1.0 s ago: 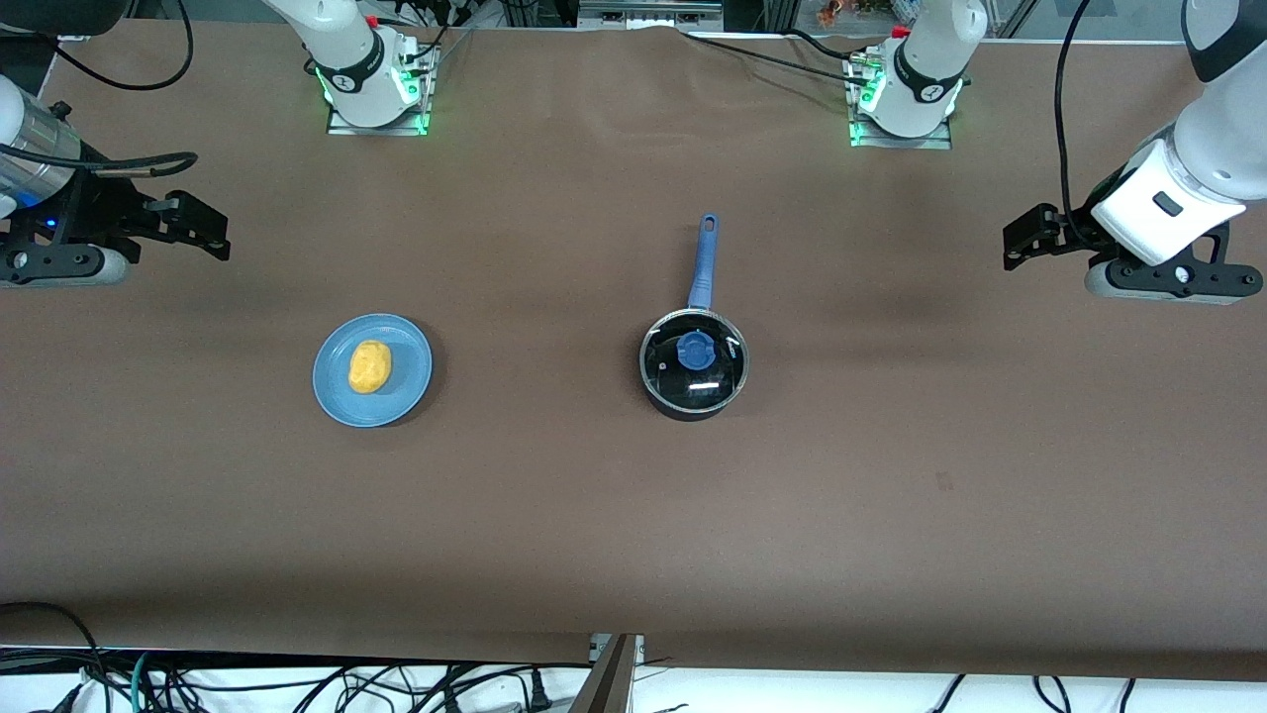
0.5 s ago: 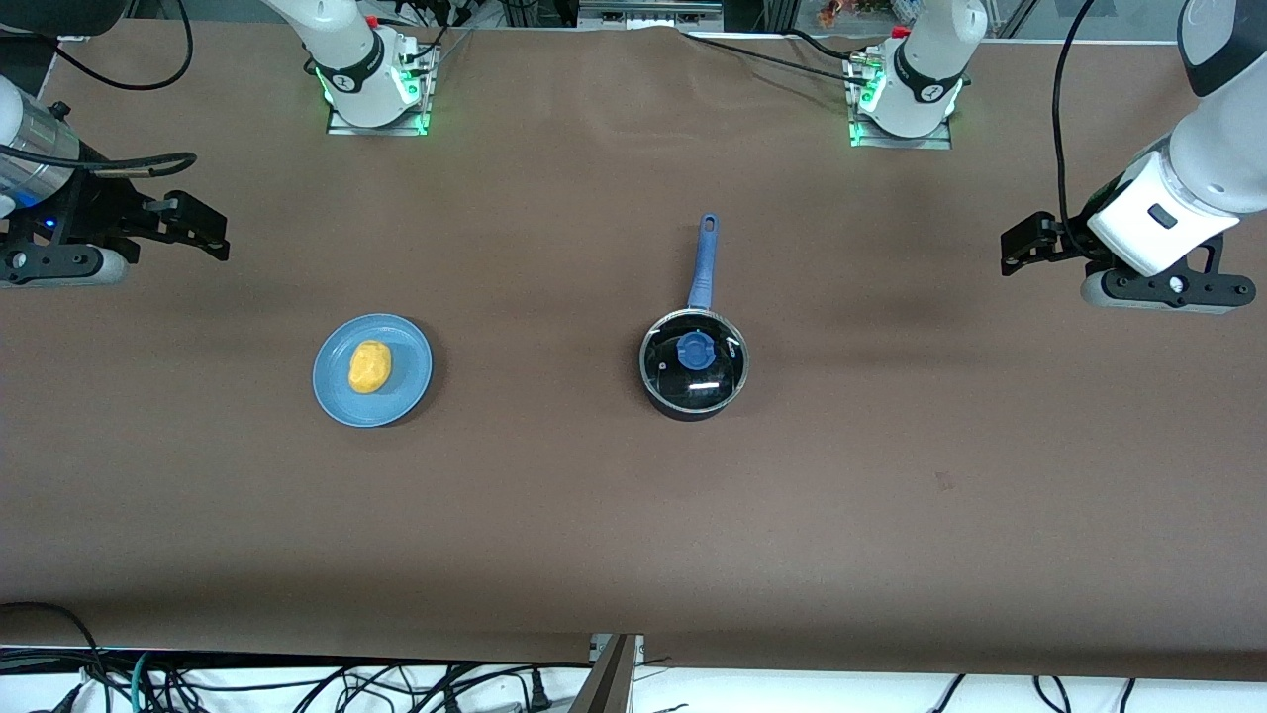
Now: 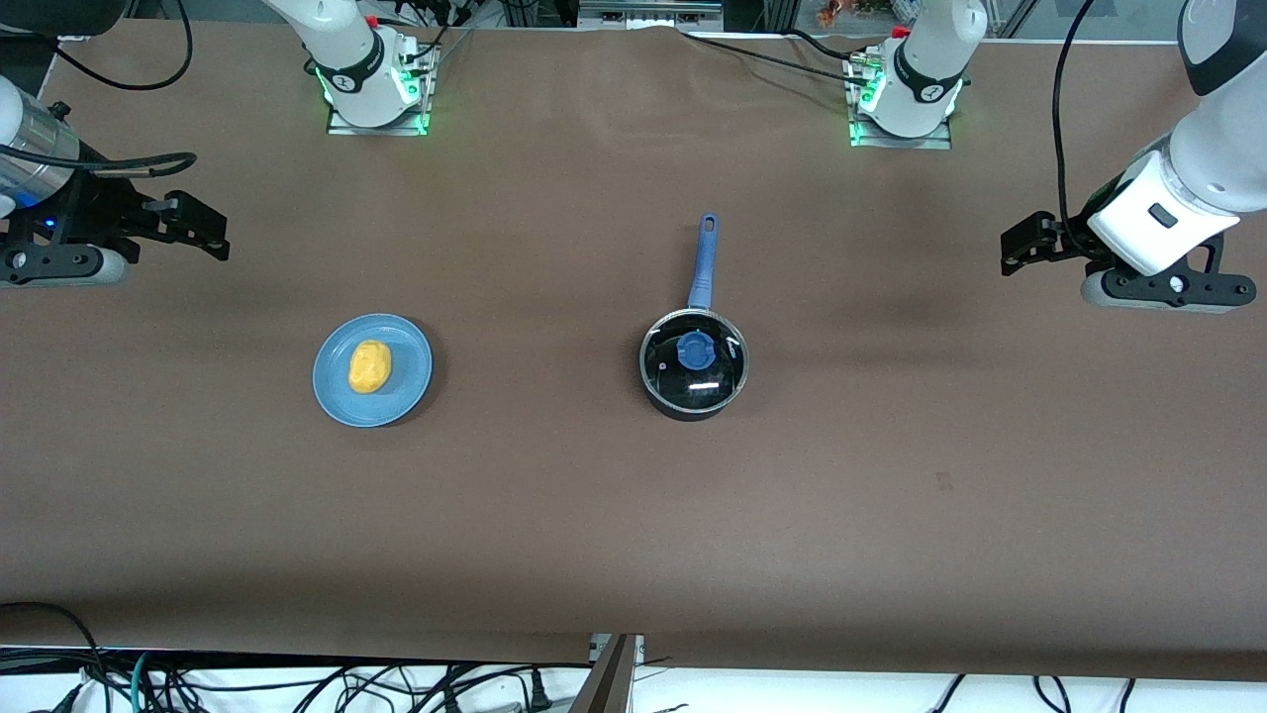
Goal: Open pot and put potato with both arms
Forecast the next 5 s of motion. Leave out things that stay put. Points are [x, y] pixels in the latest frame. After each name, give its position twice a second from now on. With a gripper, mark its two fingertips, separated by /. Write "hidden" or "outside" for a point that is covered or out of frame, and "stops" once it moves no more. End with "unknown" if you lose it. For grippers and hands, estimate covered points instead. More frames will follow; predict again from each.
glass pot lid with blue knob: [693, 358] [693, 358] [693, 358] [693, 358] [693, 358] [694, 358] [700, 355] [795, 365] [922, 388] [945, 396] [935, 391]
robot's left gripper: [1006, 267]/[1083, 272] [908, 267]/[979, 282] [735, 314]/[799, 316] [669, 351]/[726, 353] [660, 351]/[716, 354] [666, 351]/[716, 354] [677, 347]/[713, 349] [790, 352]/[832, 348] [933, 384]/[973, 389] [935, 388]/[969, 396] [924, 380]/[968, 391]
robot's right gripper: [141, 255]/[222, 252] [140, 255]/[221, 253] [142, 256]/[223, 253] [145, 256]/[226, 253] [145, 256]/[226, 253] [145, 256]/[226, 253] [145, 256]/[226, 253] [145, 256]/[226, 253] [145, 256]/[226, 253] [145, 256]/[226, 253] [164, 279]/[243, 275]

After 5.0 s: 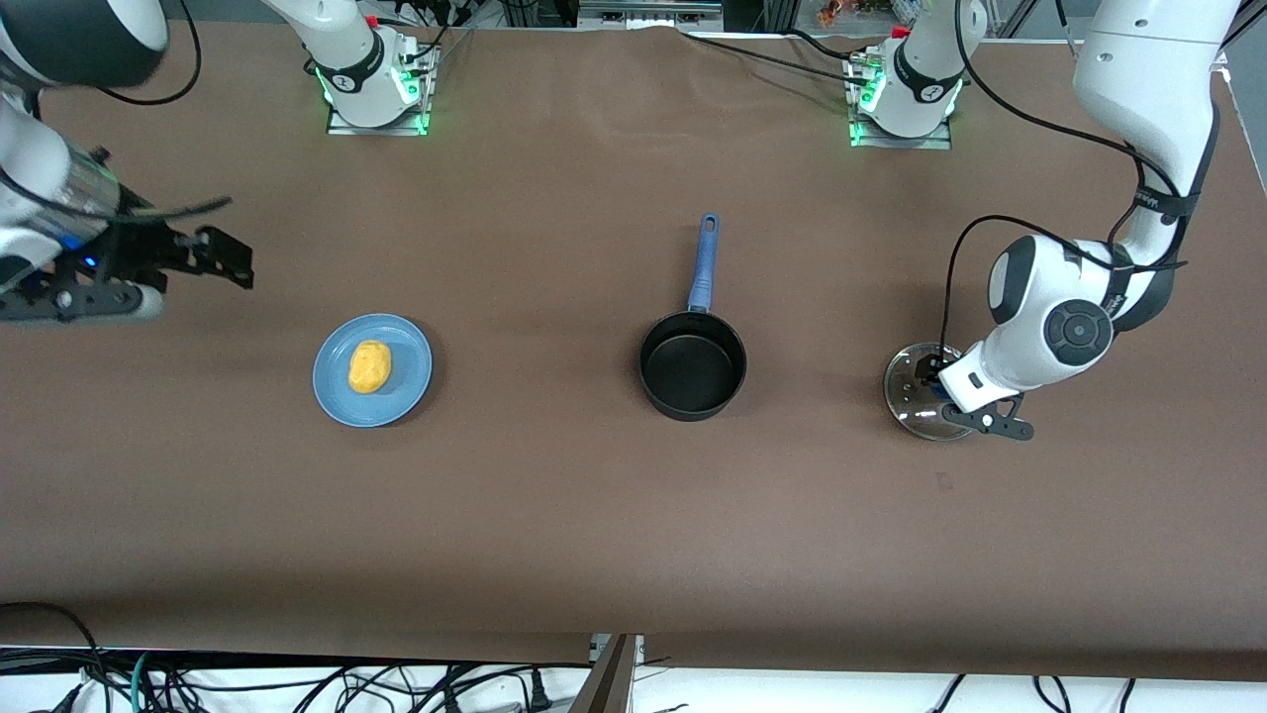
yellow potato: [370, 366] [370, 366] [370, 366] [366, 368] [361, 375] [471, 368] [645, 358] [685, 376] [702, 389] stops
robot's left gripper: [925, 380]/[971, 392] [965, 338]/[1030, 353] [1032, 259]/[1115, 273] [1040, 266]/[1117, 274] [1042, 258]/[1118, 264] stops
robot's right gripper: [170, 287]/[248, 283] [271, 385]/[336, 379] [333, 388]/[389, 382] [338, 368]/[387, 365] [344, 372]/[380, 371] [466, 354]/[504, 359] [643, 337]/[678, 350] [674, 357]/[709, 370] [628, 355]/[682, 368] [424, 351]/[492, 353] [281, 282]/[360, 282]

